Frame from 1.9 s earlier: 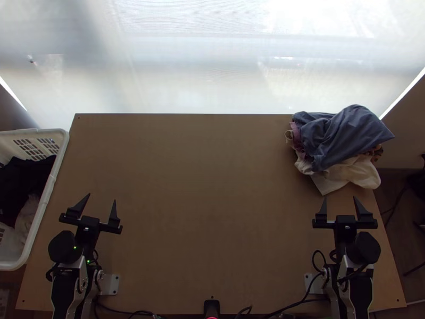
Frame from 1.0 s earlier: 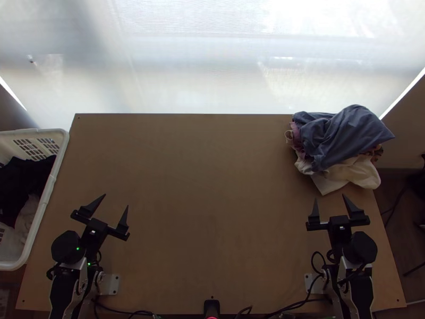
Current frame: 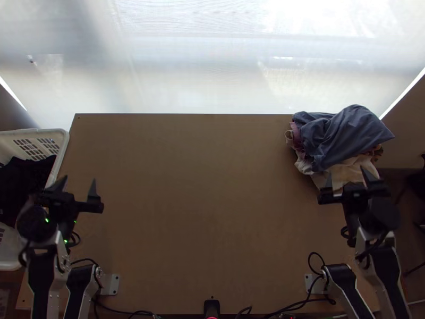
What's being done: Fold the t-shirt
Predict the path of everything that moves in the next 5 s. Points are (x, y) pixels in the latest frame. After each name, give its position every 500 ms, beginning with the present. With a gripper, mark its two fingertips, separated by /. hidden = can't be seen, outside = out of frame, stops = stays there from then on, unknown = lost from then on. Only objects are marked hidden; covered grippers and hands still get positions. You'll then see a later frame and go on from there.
black t-shirt: (13, 187) (13, 187) (13, 187) (13, 187) (13, 187) (13, 187) (47, 190) (90, 193) (133, 195) (198, 211) (205, 217)
robot's left gripper: (69, 175)/(97, 180) outside/(27, 157) outside outside outside/(5, 198) (2, 200)/(3, 200) outside (68, 132)/(69, 132) (173, 169)/(173, 169) (272, 211)/(272, 212) (286, 207)/(293, 244)
robot's right gripper: (325, 170)/(358, 164) (306, 129)/(339, 116) (292, 119)/(325, 101) (286, 121)/(317, 102) (287, 123)/(318, 104) (288, 123)/(318, 104) (285, 126)/(314, 107) (288, 140)/(317, 122) (311, 163)/(342, 147) (340, 185)/(375, 176) (345, 189)/(380, 183)

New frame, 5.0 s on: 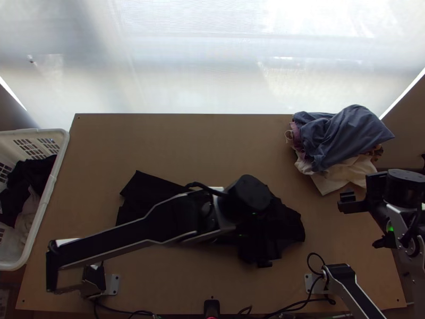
black t-shirt: (205, 217) (205, 217) (205, 217) (205, 217) (205, 217) (205, 217) (205, 217) (204, 218) (210, 221) (212, 209) (207, 188)
robot's left gripper: (286, 207)/(293, 244) (203, 184)/(212, 211) (149, 189)/(159, 212) (139, 218)/(142, 244) (133, 213)/(137, 236) (133, 212)/(139, 232) (133, 224)/(136, 246) (135, 233)/(135, 233) (114, 216)/(114, 216) (101, 173)/(101, 173) (121, 157)/(121, 157)
robot's right gripper: (345, 189)/(380, 183) (320, 206)/(349, 195) (305, 238)/(327, 223) (296, 251)/(312, 231) (290, 246)/(302, 228) (282, 239)/(284, 236) (282, 239)/(282, 238) (283, 239)/(283, 239) (287, 244)/(287, 244) (294, 196)/(294, 195) (281, 169)/(282, 168)

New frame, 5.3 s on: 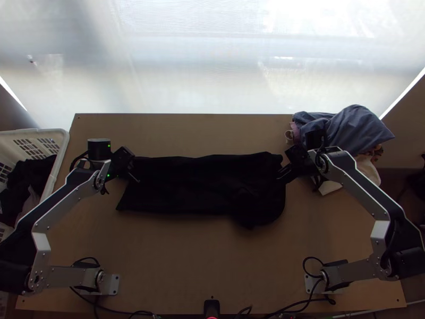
black t-shirt: (207, 187) (207, 187) (207, 187) (207, 187) (207, 187) (207, 187) (207, 187) (202, 185) (199, 195) (201, 215) (202, 234)
robot's left gripper: (133, 162)/(133, 162) (127, 161)/(136, 170) (104, 152)/(122, 167) (107, 162)/(123, 179) (116, 163)/(128, 182) (126, 162)/(135, 182) (134, 166)/(136, 171) (122, 155)/(122, 155) (91, 141)/(91, 141) (63, 175)/(63, 175) (35, 204)/(35, 204)
robot's right gripper: (274, 175)/(283, 168) (254, 196)/(265, 183) (261, 198)/(269, 184) (259, 194)/(266, 180) (259, 187)/(262, 181) (261, 182)/(261, 181) (261, 180)/(262, 179) (267, 173)/(267, 172) (282, 172)/(282, 171) (301, 193)/(301, 193) (361, 213)/(361, 213)

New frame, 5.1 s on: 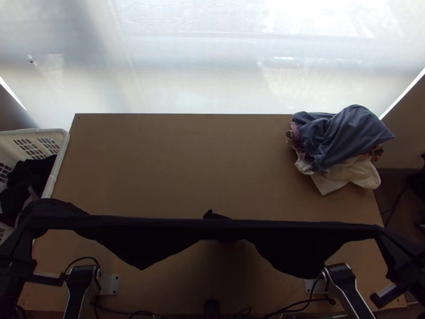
black t-shirt: (203, 238) (198, 254) (200, 250) (194, 217) (185, 191) (191, 184) (197, 169) stops
robot's left gripper: (30, 211)/(30, 211) (28, 235)/(28, 235) (51, 229)/(51, 229) (73, 183)/(73, 183) (66, 162)/(66, 162) (115, 142)/(115, 142) (125, 121)/(125, 121) (132, 113)/(140, 117) (126, 111)/(146, 119) (118, 120)/(136, 134) (120, 153)/(131, 173)
robot's right gripper: (370, 221)/(371, 220) (377, 236)/(378, 236) (363, 235)/(364, 235) (319, 168)/(319, 168) (281, 141)/(281, 141) (272, 140)/(272, 140) (276, 118)/(276, 118) (271, 115)/(277, 113) (265, 123)/(284, 114) (255, 145)/(274, 132) (245, 196)/(259, 177)

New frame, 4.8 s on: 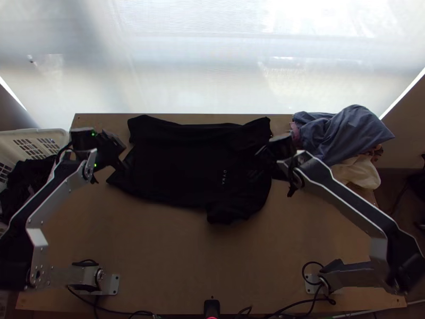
black t-shirt: (199, 167) (199, 167) (199, 167) (199, 167) (199, 167) (199, 167) (200, 170) (202, 176) (209, 196) (214, 213) (215, 202)
robot's left gripper: (119, 140)/(133, 158) (127, 168)/(135, 190) (132, 173)/(137, 195) (127, 179)/(129, 200) (118, 172)/(118, 192) (117, 169)/(117, 188) (118, 175)/(118, 175) (113, 176)/(113, 176) (127, 194)/(127, 194) (128, 183)/(128, 183) (119, 149)/(119, 149)
robot's right gripper: (246, 177)/(263, 159) (246, 216)/(258, 194) (242, 229)/(250, 206) (240, 228)/(248, 206) (240, 229)/(249, 207) (239, 227)/(247, 206) (240, 212)/(242, 209) (249, 218)/(249, 218) (263, 214)/(263, 214) (288, 183)/(288, 183) (275, 158)/(275, 158)

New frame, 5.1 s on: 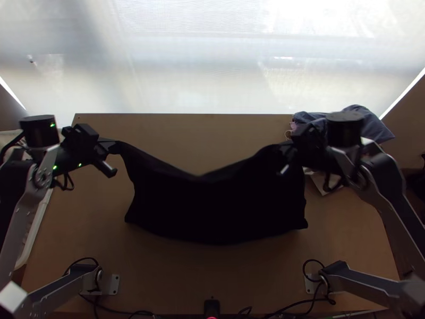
black t-shirt: (215, 199) (199, 170) (199, 168) (200, 166) (200, 164) (201, 168) stops
robot's left gripper: (119, 144)/(119, 144) (120, 124)/(120, 124) (129, 112)/(129, 112) (135, 123)/(135, 123) (132, 131)/(132, 131) (133, 147)/(133, 147) (126, 144)/(138, 158) (119, 141)/(132, 156) (119, 157)/(129, 176) (125, 188)/(130, 210) (126, 183)/(130, 204)
robot's right gripper: (269, 149)/(269, 149) (264, 123)/(265, 123) (264, 111)/(264, 111) (262, 123)/(262, 123) (266, 128)/(266, 128) (267, 145)/(267, 145) (261, 156)/(276, 144) (263, 156)/(280, 142) (262, 179)/(278, 163) (265, 212)/(278, 192) (267, 213)/(279, 195)

